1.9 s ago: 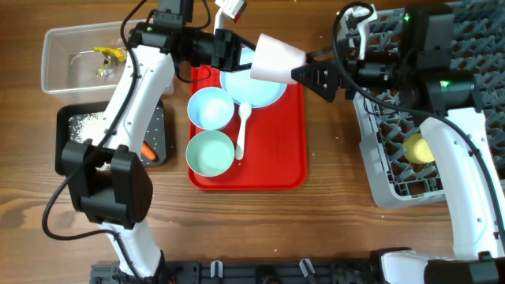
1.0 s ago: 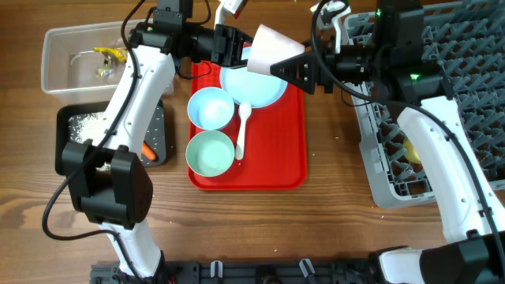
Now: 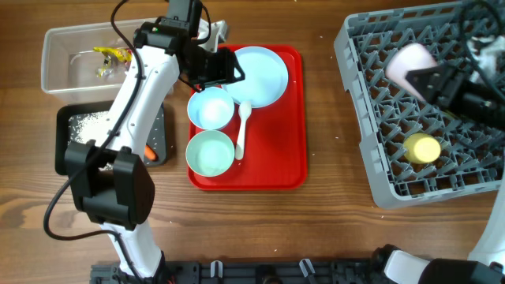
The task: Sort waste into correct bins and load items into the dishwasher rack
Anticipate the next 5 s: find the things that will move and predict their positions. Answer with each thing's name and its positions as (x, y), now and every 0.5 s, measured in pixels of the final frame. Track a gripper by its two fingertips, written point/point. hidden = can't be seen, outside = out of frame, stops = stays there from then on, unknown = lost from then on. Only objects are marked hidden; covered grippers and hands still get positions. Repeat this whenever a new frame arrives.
pale pink cup: (413, 69) (435, 100) (458, 130) (467, 142) stops
white spoon: (243, 129) (243, 129) (243, 129) (243, 129) (243, 129) (243, 129) (244, 128) (245, 126) (368, 91) (457, 152) (471, 176)
robot's left gripper: (228, 80)/(243, 77) (214, 80)/(230, 79) (212, 90)/(228, 89) (212, 90)/(228, 89) (209, 98)/(224, 94) (189, 102)/(217, 92) (169, 101)/(196, 82) (166, 102)/(195, 80) (166, 102)/(195, 80) (166, 103)/(195, 80) (171, 104)/(200, 84)
robot's right gripper: (408, 77)/(422, 87) (479, 128)/(502, 149) (463, 135)/(483, 154) (460, 99)/(488, 127) (306, 65)/(341, 70) (239, 123)/(260, 124) (235, 122)/(247, 124) (239, 125)/(240, 125) (334, 62)/(335, 62) (487, 152)/(488, 154) (466, 99)/(495, 134)

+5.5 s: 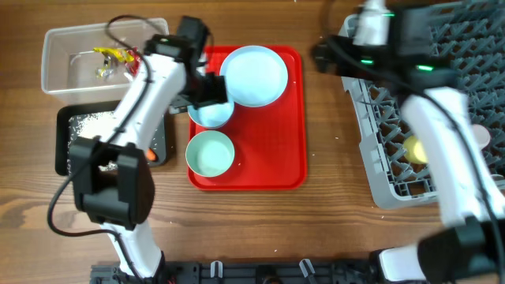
light blue bowl: (211, 106) (211, 106) (212, 109) (270, 54) hidden (395, 40) (396, 39) (385, 46) (374, 57) stops
robot's left gripper: (191, 108)/(224, 102) (125, 111)/(156, 86) stops
robot's right gripper: (309, 51)/(342, 56) (227, 103)/(243, 104) (231, 109)/(231, 109) (312, 55)/(312, 55) (418, 16)/(419, 15) (410, 17)/(410, 17) (409, 20)/(409, 20) (369, 46)/(385, 11) (307, 56)/(338, 31) (226, 135)/(245, 126) (229, 142)/(229, 142)

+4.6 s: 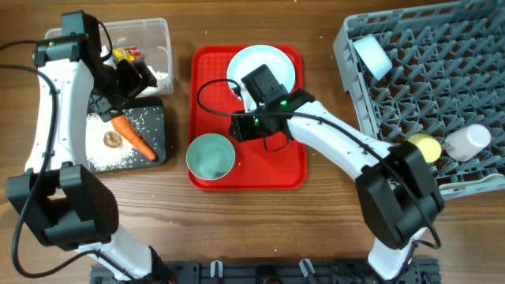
mint green bowl: (211, 156) (205, 147) (319, 105) (431, 70) (432, 83) (433, 85) (428, 77) (400, 93) (383, 103) stops
robot's right gripper: (231, 133)/(244, 130) (228, 143)/(228, 143) (315, 95)/(315, 95) (455, 70)/(455, 70) (439, 81)/(440, 81) (454, 56)/(454, 56) (426, 61)/(426, 60) (397, 87)/(408, 71) (383, 28)/(416, 26) (249, 98)/(287, 88) (254, 98)/(294, 99)

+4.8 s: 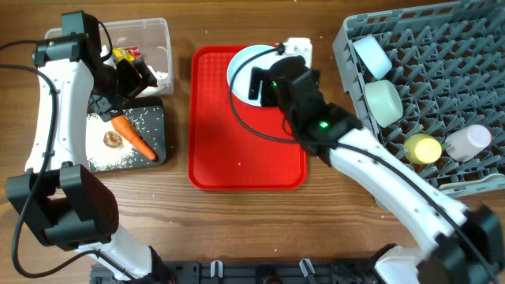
light blue plate: (261, 76) (261, 76) (297, 64) (357, 44) (417, 24) (443, 38) (443, 45) (443, 49) stops
robot's left gripper: (125, 111)/(156, 86) (125, 111)/(156, 86) (125, 111)/(156, 86) (125, 111)/(156, 86) (125, 111)/(156, 86) (125, 111)/(156, 86) (125, 111)/(156, 86) (125, 111)/(156, 86) (125, 111)/(156, 86) (125, 111)/(156, 86) (153, 53)/(191, 42)
robot's right gripper: (255, 71)/(296, 72) (283, 69)/(310, 87) (280, 96)/(285, 99) (285, 94)/(285, 95) (470, 27)/(470, 27) (488, 26)/(488, 26) (440, 9)/(496, 8) (323, 58)/(362, 41) (344, 154)/(384, 144) (348, 151)/(390, 142) (348, 151)/(390, 142)

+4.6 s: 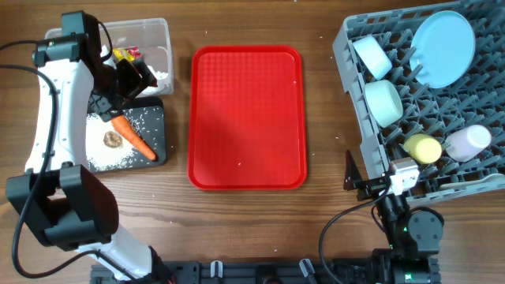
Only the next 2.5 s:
robot's left gripper: (125, 111)/(156, 86) (168, 52)/(210, 52) (144, 134)/(183, 135) (133, 154)/(171, 150) stops

